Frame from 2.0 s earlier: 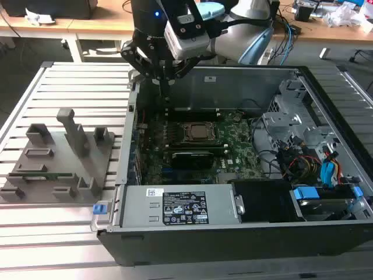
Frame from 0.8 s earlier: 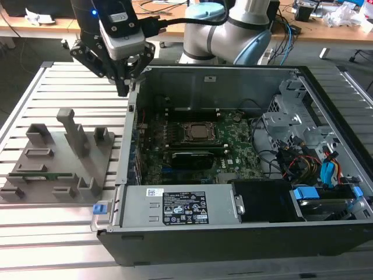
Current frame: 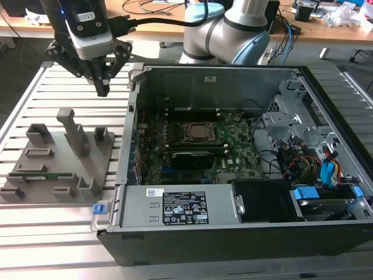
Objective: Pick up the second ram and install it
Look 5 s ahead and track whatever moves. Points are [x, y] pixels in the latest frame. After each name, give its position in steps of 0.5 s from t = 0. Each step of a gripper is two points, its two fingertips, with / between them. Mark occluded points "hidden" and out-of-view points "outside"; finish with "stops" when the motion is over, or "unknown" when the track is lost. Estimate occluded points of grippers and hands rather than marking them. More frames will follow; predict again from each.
gripper: [108, 105]/[108, 105] [98, 105]/[97, 105] [88, 106]/[88, 106] [75, 106]/[75, 106] [67, 107]/[67, 107] [58, 107]/[58, 107] [49, 107]/[49, 107] [38, 108]/[37, 108] [29, 108]/[29, 108] [19, 109]/[19, 109] [10, 116]/[10, 116]

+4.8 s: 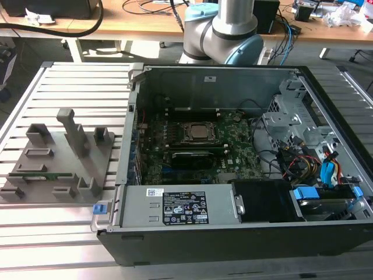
gripper: [14, 112]/[14, 112] [9, 117]/[9, 117] [9, 117]/[8, 117] [9, 117]/[8, 117] [8, 117]/[8, 117] [8, 117]/[7, 117] [7, 117]/[6, 117] [6, 117]/[5, 117] stops

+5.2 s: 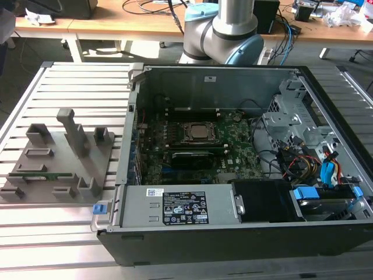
gripper: [3, 117]/[3, 117] [3, 117]/[2, 118] [2, 118]/[2, 118] [1, 118]/[1, 118] [1, 119]/[0, 119] [0, 119]/[0, 119] [1, 118]/outside [2, 115]/outside [4, 118]/[1, 127] [7, 120]/[3, 129] [7, 120]/[3, 129]

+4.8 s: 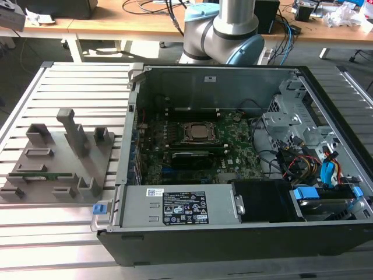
gripper: [7, 120]/[3, 129] [8, 120]/[4, 129] [9, 120]/[4, 129] [10, 122]/[6, 131] [12, 123]/[7, 132] [14, 126]/[10, 135] [16, 128]/[12, 137] [18, 130]/[13, 139] [19, 132]/[15, 140] [20, 133]/[16, 142] [21, 135]/[17, 144]

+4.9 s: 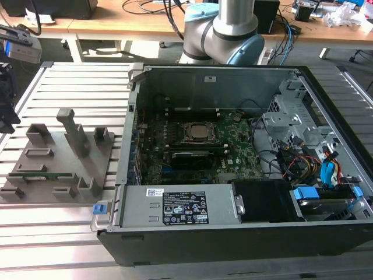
gripper: [21, 135]/[17, 143] [22, 136]/[18, 145] [23, 138]/[19, 146] [24, 139]/[20, 148] [25, 141]/[22, 150] [27, 143]/[23, 151] [28, 145]/[24, 153] [29, 146]/[25, 154] [31, 149]/[27, 157] [32, 151]/[29, 159] [34, 152]/[30, 161]

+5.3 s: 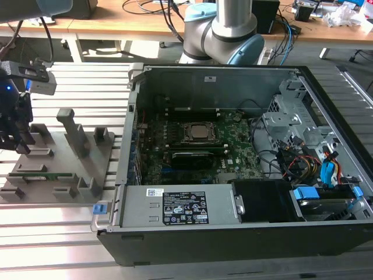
gripper: [34, 153]/[31, 161] [35, 155]/[32, 163] [36, 156]/[33, 164] [37, 158]/[34, 166] [38, 159]/[35, 167] [37, 166]/[34, 175] [42, 171]/[39, 180] [47, 177]/[44, 185] [50, 179]/[47, 187] [50, 180]/[48, 188] [49, 183]/[49, 184]

